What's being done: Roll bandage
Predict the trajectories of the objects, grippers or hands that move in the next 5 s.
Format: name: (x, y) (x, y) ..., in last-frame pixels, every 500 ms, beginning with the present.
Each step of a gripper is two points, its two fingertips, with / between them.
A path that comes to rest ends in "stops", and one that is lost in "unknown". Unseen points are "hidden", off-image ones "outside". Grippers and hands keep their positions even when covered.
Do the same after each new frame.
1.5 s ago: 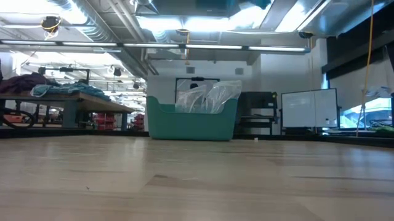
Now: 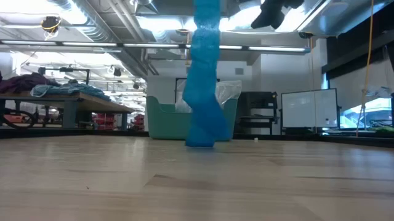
blue bandage: (206, 77) (212, 76) (219, 75) (225, 74) (225, 77) (225, 80) (225, 79) (225, 77) (231, 74) (237, 71) (243, 69)
robot's right gripper: (259, 11)/(251, 28) (231, 25)/(225, 39) (233, 26)/(225, 40) (226, 16)/(220, 27) (218, 14)/(216, 18) (225, 24)/(225, 24) (226, 19)/(223, 25) (221, 25)/(216, 37) (206, 23)/(205, 26) outside outside

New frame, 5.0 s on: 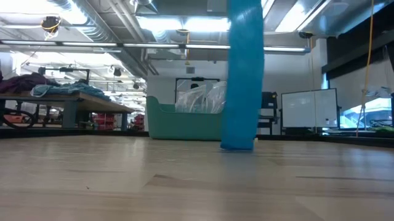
blue bandage: (243, 69) (229, 58) (215, 47) (207, 41) (206, 42) (206, 44) (211, 41) (227, 34) (229, 32) hidden hidden
robot's right gripper: outside outside outside (185, 8)/(191, 20) outside/(205, 6) outside/(217, 11) outside/(255, 8) outside/(232, 9) outside outside outside

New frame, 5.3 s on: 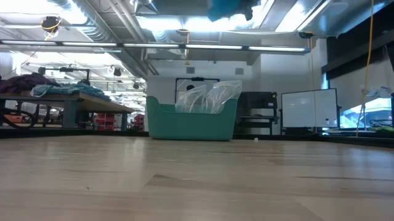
blue bandage: (223, 6) (224, 6) hidden hidden (217, 1) hidden (188, 46) (211, 45) (196, 52) (205, 51) (207, 55)
robot's right gripper: (212, 9)/(213, 11) outside/(218, 12) outside outside outside outside outside/(269, 9) outside/(269, 8) (249, 6)/(244, 23) (232, 20)/(223, 33) (223, 22)/(219, 30)

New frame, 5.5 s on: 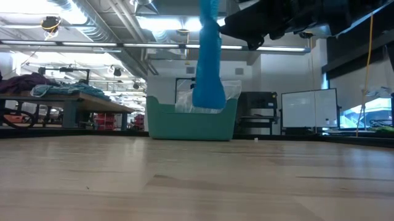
blue bandage: (209, 58) (217, 59) (206, 56) (211, 47) (215, 38) (218, 80) (228, 79) (229, 79) (230, 79) (227, 79) (232, 76)
robot's right gripper: (223, 23)/(219, 31) (220, 29)/(218, 35) (222, 26)/(219, 32) (221, 28)/(221, 28) (228, 70)/(228, 70) (235, 50)/(235, 55) outside/(232, 7) outside/(223, 5) outside/(207, 0) (208, 15)/(207, 18) (217, 10)/(216, 10)

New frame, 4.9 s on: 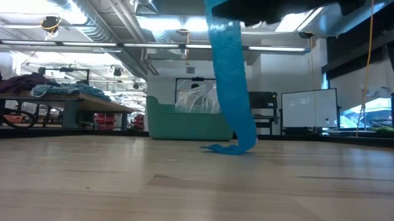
blue bandage: (232, 77) (230, 69) (249, 2) (227, 14) (211, 24) (207, 25) (206, 22) (205, 19) (206, 12) (217, 12) (220, 8)
robot's right gripper: (212, 12)/(212, 12) outside outside outside outside outside/(196, 7) outside outside outside outside/(254, 10) outside/(251, 10)

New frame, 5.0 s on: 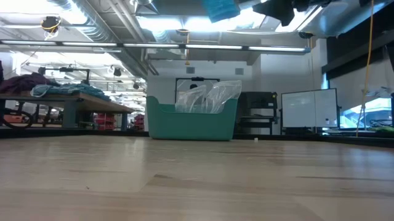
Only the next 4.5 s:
blue bandage: (220, 8) (219, 10) (218, 12) (221, 10) (229, 8) (237, 5) (238, 5) hidden hidden (211, 5)
robot's left gripper: outside outside outside outside outside outside outside outside outside (206, 3)/(206, 3)
robot's right gripper: outside/(251, 10) outside/(252, 11) outside/(252, 11) outside/(252, 11) outside outside outside outside outside outside

